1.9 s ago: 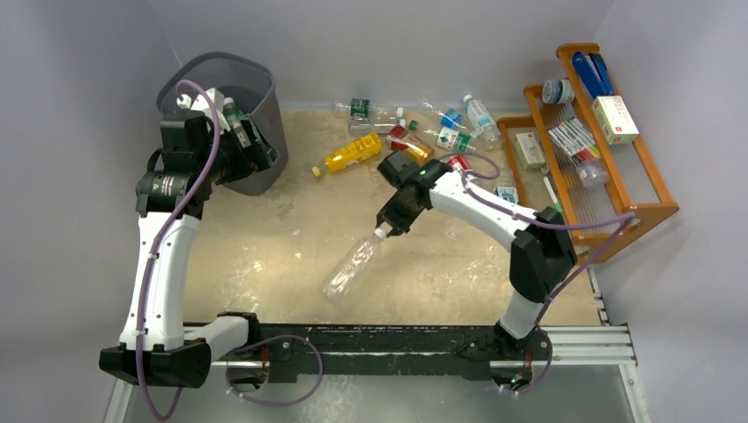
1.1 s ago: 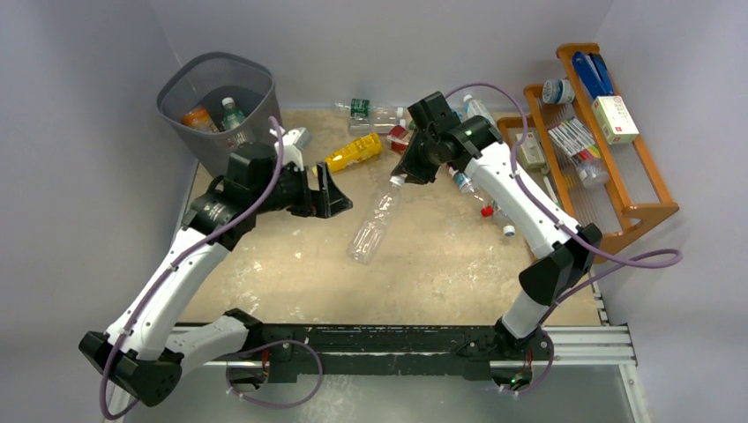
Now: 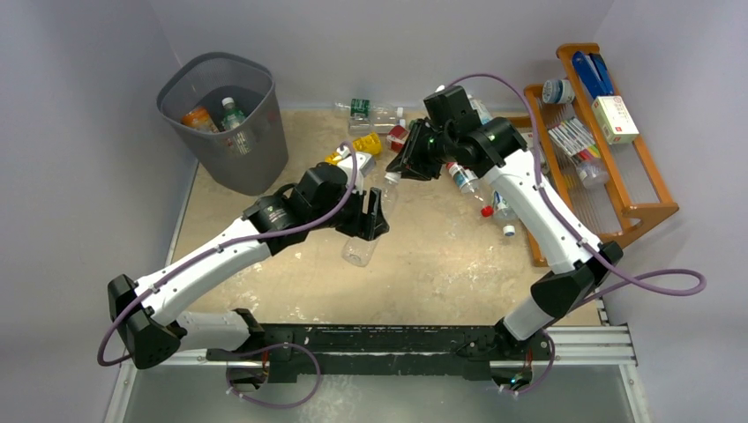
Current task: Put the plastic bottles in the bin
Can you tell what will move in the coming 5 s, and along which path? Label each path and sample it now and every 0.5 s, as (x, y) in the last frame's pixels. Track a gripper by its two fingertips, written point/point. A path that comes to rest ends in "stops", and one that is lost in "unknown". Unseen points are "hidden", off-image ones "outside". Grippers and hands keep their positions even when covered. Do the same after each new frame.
clear unlabeled bottle with white cap: (369, 222) (333, 172) (296, 122) (260, 79) (226, 96) (236, 108) stops
robot's left gripper: (366, 219)/(387, 227) (366, 213)/(384, 220) (339, 151)/(361, 154) (239, 81)/(262, 73) (183, 88)/(210, 69) (188, 100)/(215, 77) (228, 171)/(255, 151) (237, 204)/(264, 184) (228, 190)/(257, 168) (226, 190)/(256, 168) (245, 196)/(273, 177)
robot's right gripper: (392, 168)/(400, 172) (403, 156)/(437, 173) (451, 177)/(485, 190) (439, 205)/(469, 213) (435, 214)/(463, 221) (440, 214)/(467, 222) (439, 230)/(468, 236) (437, 250)/(463, 252) (440, 252)/(463, 245) (426, 251)/(448, 243) (427, 221)/(457, 216)

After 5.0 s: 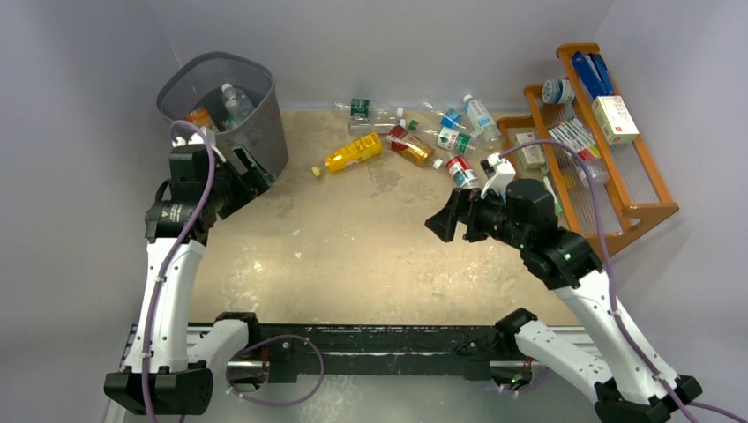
clear bottle with red label and red cap: (467, 183) (467, 183) (467, 183) (467, 183) (466, 184) (462, 181) (468, 155) (448, 187) (433, 196) (425, 197) (421, 199)
robot's left gripper: (247, 197)/(275, 178) (297, 216)/(324, 205) (316, 224)/(343, 217) (324, 223)/(350, 216) (329, 224)/(356, 218) (336, 228)/(364, 223) (344, 231)/(372, 226) (353, 217)/(375, 210) (379, 212)/(398, 206) (409, 216)/(430, 217) (409, 197)/(430, 199)
robot's right gripper: (427, 220)/(458, 216) (427, 213)/(461, 215) (459, 184)/(491, 193) (467, 172)/(495, 178) (459, 178)/(487, 184) (457, 197)/(470, 199) (463, 178)/(478, 180) (447, 215)/(458, 212) (436, 225)/(445, 223) (428, 226)/(435, 223) (425, 230)/(432, 227)

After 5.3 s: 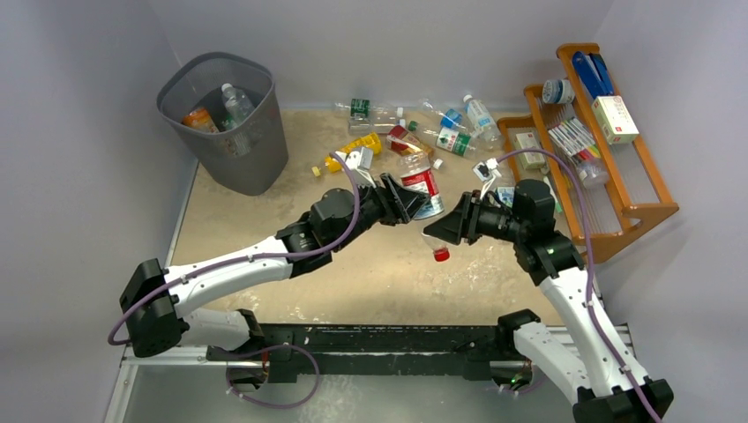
clear bottle with red label and red cap: (422, 199) (413, 184) (321, 90) (221, 69) (215, 98) (217, 110) stops
clear bottle with blue, green and white label: (505, 204) (505, 204) (505, 204) (505, 204) (505, 204) hidden (505, 204) (505, 204) (503, 204) (484, 201) (430, 181)
robot's left gripper: (413, 194)/(428, 195) (403, 178)/(419, 178) (309, 94)/(327, 88) (197, 66)/(208, 52) (181, 87)/(198, 60) (180, 89)/(201, 62) (256, 138)/(281, 122) (265, 159)/(289, 144) (267, 162)/(292, 149) (274, 170)/(299, 158) (298, 184)/(316, 171)
robot's right gripper: (425, 229)/(432, 226) (419, 229)/(435, 222) (423, 238)/(439, 229) (424, 244)/(441, 237) (423, 249)/(441, 244) (429, 227)/(455, 227) (473, 182)/(507, 194) (496, 178)/(529, 186) (490, 197)/(522, 204) (475, 200)/(496, 204) (418, 188)/(434, 184)

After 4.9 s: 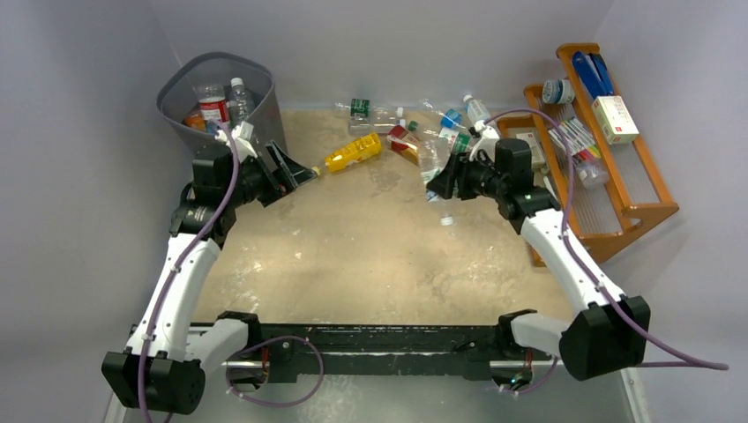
clear bottle with blue, green and white label: (436, 179) (394, 192) (352, 206) (330, 214) (324, 199) (291, 127) (209, 65) (216, 87) (214, 108) (206, 117) hidden
robot's left gripper: (295, 186)/(315, 173) (316, 174)/(329, 164) (310, 182)/(331, 170) (306, 188)/(328, 175) (305, 179)/(322, 170) (263, 95)/(281, 84) (175, 45)/(191, 29) (182, 60)/(198, 45) (187, 69)/(212, 47) (236, 82)/(264, 66) (255, 135)/(281, 120)
robot's right gripper: (428, 185)/(445, 183) (366, 209)/(377, 203) (335, 205)/(351, 199) (318, 211)/(337, 203) (316, 216)/(342, 205) (355, 212)/(380, 199) (360, 238)/(385, 227) (365, 247)/(388, 237) (368, 253)/(392, 243) (377, 198)/(408, 193) (417, 170)/(438, 168)

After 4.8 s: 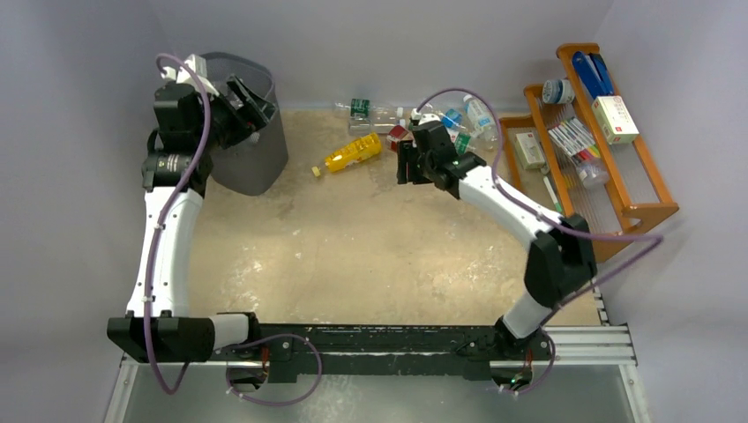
amber bottle with red and gold label: (411, 146) (411, 146) (411, 146) (410, 146) (403, 145) (388, 143) (372, 141) (344, 144) (332, 151) (312, 126) (255, 66)
robot's left gripper: (250, 122)/(276, 106) (261, 145)/(286, 130) (272, 149)/(298, 136) (285, 152)/(312, 140) (293, 153)/(321, 143) (298, 159)/(325, 149) (319, 164)/(340, 150) (320, 157)/(337, 139) (318, 154)/(335, 136) (317, 133)/(333, 120) (233, 59)/(250, 41)
robot's right gripper: (401, 174)/(422, 172) (430, 153)/(458, 148) (431, 166)/(454, 158) (431, 163)/(444, 158) (433, 169)/(442, 165) (438, 163)/(449, 161) (405, 165)/(415, 162) (373, 170)/(383, 166) (362, 180)/(371, 175) (359, 185)/(383, 174) (378, 196)/(405, 184)

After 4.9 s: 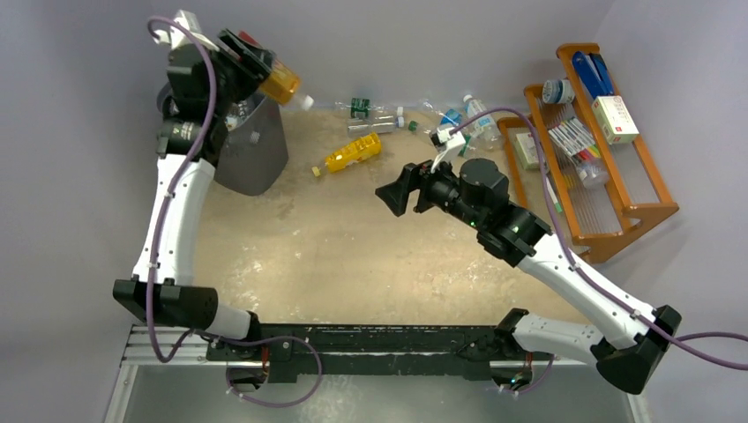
amber bottle with red and gold label: (272, 74) (227, 63) (222, 76) (237, 89) hidden (245, 86) stops
yellow bottle: (351, 153) (351, 153) (351, 153) (351, 153) (351, 153) (351, 153) (351, 154) (352, 156) (351, 145) (347, 116) (257, 47)
robot's left gripper: (254, 70)/(271, 53) (189, 60)/(205, 40) (185, 70)/(209, 45) (189, 69)/(214, 44) (285, 81)/(320, 71) (321, 135)/(354, 140) (335, 146)/(361, 161) (334, 145)/(359, 158) (344, 164)/(360, 172) (338, 131)/(356, 136) (253, 67)/(274, 62)
robot's right gripper: (378, 189)/(405, 177) (378, 214)/(404, 202) (373, 220)/(398, 209) (370, 222)/(395, 210) (378, 221)/(405, 211) (392, 229)/(419, 222) (396, 236)/(423, 229) (393, 238)/(420, 231) (390, 239)/(416, 231) (396, 237)/(420, 229) (394, 247)/(416, 241)

